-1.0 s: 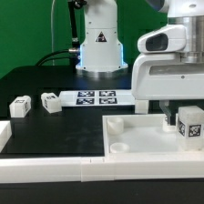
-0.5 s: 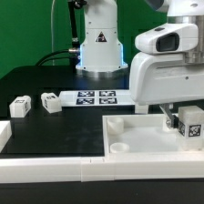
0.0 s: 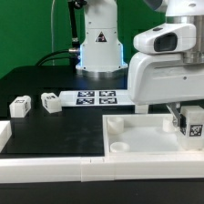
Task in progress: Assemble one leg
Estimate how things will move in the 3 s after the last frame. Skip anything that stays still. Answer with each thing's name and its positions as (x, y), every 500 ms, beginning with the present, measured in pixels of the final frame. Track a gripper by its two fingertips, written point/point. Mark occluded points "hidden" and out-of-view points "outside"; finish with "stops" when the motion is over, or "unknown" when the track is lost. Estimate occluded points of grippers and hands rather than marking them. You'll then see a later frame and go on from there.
gripper: (184, 126)/(201, 124) (183, 124)/(201, 126) (187, 122)/(198, 127) (180, 120)/outside (175, 121)/outside (176, 125)/outside (181, 125)/(199, 125)

